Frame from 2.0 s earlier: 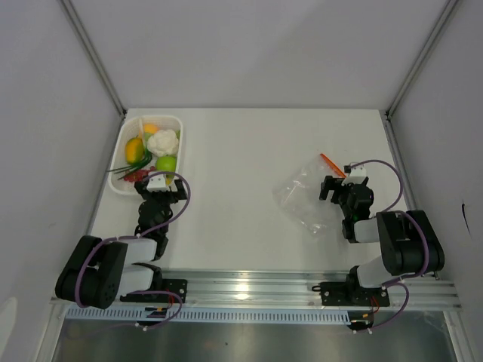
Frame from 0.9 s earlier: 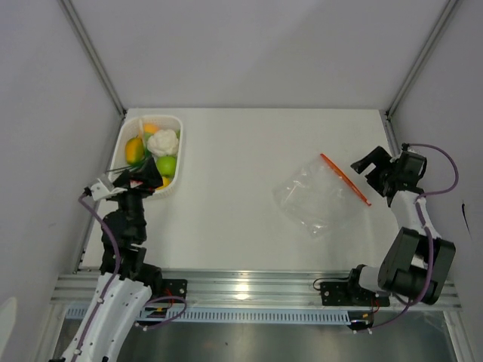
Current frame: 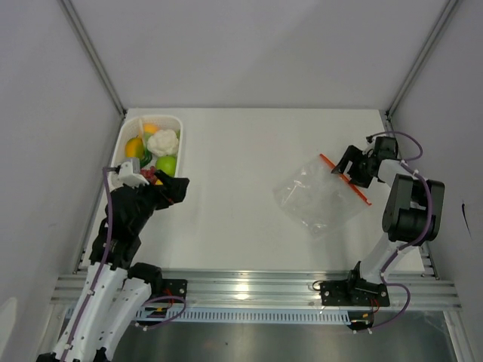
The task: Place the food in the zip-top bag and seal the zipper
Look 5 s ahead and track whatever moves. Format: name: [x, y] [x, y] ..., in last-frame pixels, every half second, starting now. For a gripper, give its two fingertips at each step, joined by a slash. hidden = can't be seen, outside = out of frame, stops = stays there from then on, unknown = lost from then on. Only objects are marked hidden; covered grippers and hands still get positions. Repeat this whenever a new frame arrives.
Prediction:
clear zip-top bag with orange zipper: [320, 196] [314, 199] [299, 202] [293, 204] [278, 208] [266, 211] [263, 212] [261, 211] [255, 209] [251, 208] [248, 212]
robot's left gripper: [165, 185]/[187, 179] [208, 197]/[218, 198] [247, 224]/[254, 224] [264, 220]/[272, 220] [258, 205]/[267, 204] [254, 198]/[263, 198] [267, 196]/[279, 197] stops
robot's right gripper: [332, 172]/[348, 181] [295, 182]/[313, 187] [294, 160]/[311, 169] [314, 164]/[330, 174] [298, 187]/[311, 193] [288, 196]/[293, 198] [293, 202]/[300, 205] [292, 209]/[298, 211] [287, 210]/[287, 210] [282, 210]/[282, 210] [279, 211]/[279, 211]

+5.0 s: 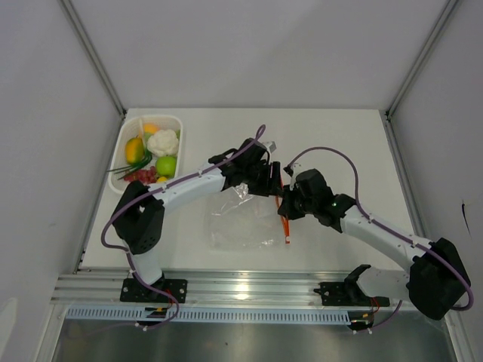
clear zip-top bag with orange zipper: [248, 213] [245, 210] [244, 215] [247, 211] [250, 212] [277, 195] [292, 193] [295, 198] [282, 201] [278, 196] [276, 195]
robot's left gripper: [269, 195]/[283, 196] [271, 200]/[279, 201] [274, 202]/[274, 202] [272, 201]/[272, 201] [274, 203]/[274, 203] [308, 184]/[308, 184] [300, 200]/[300, 200] [254, 209]/[257, 210] [209, 188]/[231, 187] [168, 180]/[191, 169] [151, 151]/[169, 138]
robot's right gripper: [279, 211]/[279, 211] [275, 209]/[275, 209] [278, 211]/[290, 209] [285, 201]/[303, 203] [279, 206]/[281, 206] [307, 183]/[307, 183] [316, 183]/[316, 183] [289, 192]/[289, 192] [272, 194]/[272, 194] [267, 186]/[267, 186] [263, 185]/[263, 185]

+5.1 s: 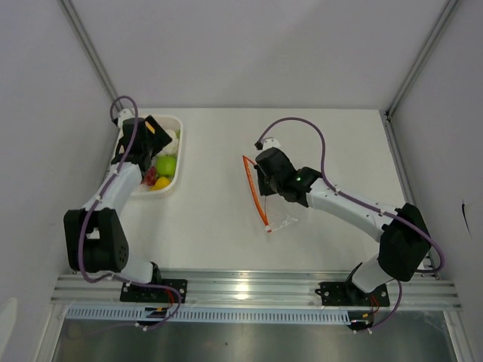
green onion: [137, 154] [137, 154] [137, 154] [138, 154] [138, 154] [139, 156] [142, 163] [145, 171] [154, 175] [171, 185] [200, 208]
robot's left gripper: [148, 149]/[165, 135] [133, 130]/[149, 118] [135, 127]/[147, 120] [136, 120]/[145, 114] [138, 128]/[148, 122] [141, 128]/[143, 127] [141, 132]/[142, 132] [132, 136]/[132, 136] [131, 134]/[131, 134] [154, 143]/[154, 142] [197, 168]/[197, 168]

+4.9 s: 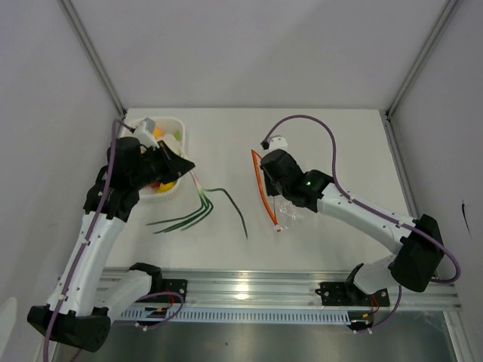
clear zip-top bag with orange zipper: [283, 192] [268, 202] [261, 203] [254, 210] [242, 211] [243, 213] [250, 216] [248, 216] [238, 219] [239, 220] [244, 219]
green onion: [198, 207] [216, 219] [228, 219] [225, 219] [217, 219] [219, 221] [226, 223] [223, 222] [221, 220] [224, 223] [231, 228]
robot's left gripper: [192, 165]/[193, 164] [217, 175]/[218, 175] [226, 178]/[227, 178] [220, 177]/[220, 176] [205, 174]/[206, 174] [208, 177]/[208, 176] [212, 180]/[213, 179] [211, 177]/[211, 177] [204, 169]/[204, 168] [202, 178]/[202, 177] [211, 187]/[211, 187]
robot's right gripper: [270, 182]/[270, 182] [258, 194]/[258, 194] [251, 195]/[251, 195] [243, 200]/[243, 200] [231, 203]/[231, 203] [228, 202]/[228, 202] [238, 204]/[238, 204] [234, 205]/[234, 205] [230, 207]/[230, 207] [228, 208]/[228, 208] [229, 203]/[229, 203]

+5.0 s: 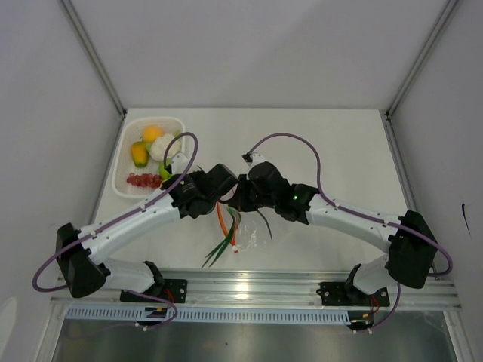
green onion: [231, 228] [232, 226] [236, 223] [238, 220] [232, 220] [228, 221] [229, 226] [232, 228] stops
robot's left gripper: [211, 187]/[211, 187] [208, 184]/[208, 184] [210, 182]/[211, 182] [209, 180]/[211, 178] [205, 184]/[214, 173] [199, 188]/[215, 169] [183, 185]/[208, 166] [176, 184]/[200, 176] [198, 174]/[217, 173] [206, 179]/[217, 179] [208, 181]/[214, 181]

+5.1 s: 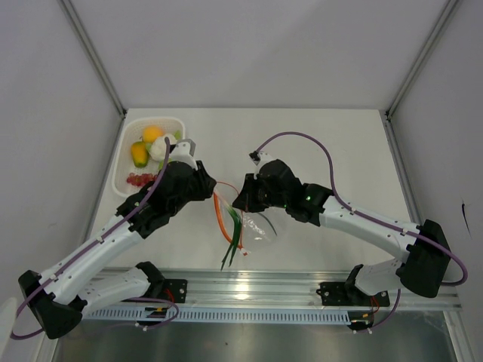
clear zip-top bag with orange zipper: [244, 218] [241, 218] [239, 219] [237, 217] [238, 216] [243, 214] [253, 219] [253, 219] [251, 215] [252, 211] [252, 209]
green onion: [235, 228] [230, 226] [227, 224] [231, 221] [244, 221] [247, 225] [255, 229] [257, 230] [257, 227] stops
robot's left gripper: [208, 181]/[214, 181] [209, 183]/[209, 183] [202, 179]/[202, 179] [200, 177]/[200, 177] [201, 188]/[201, 188] [212, 191]/[212, 191] [233, 189]/[233, 189] [217, 190]/[243, 189] [205, 187]/[229, 187] [224, 208]/[232, 209] [242, 194]/[242, 194]
robot's right gripper: [233, 204]/[233, 204] [233, 204]/[233, 204] [231, 205]/[231, 205] [222, 202]/[222, 202] [224, 197]/[224, 197] [228, 196]/[228, 196] [235, 200]/[235, 200] [241, 204]/[241, 204] [245, 198]/[245, 198] [248, 197]/[248, 197] [258, 192]/[258, 192]

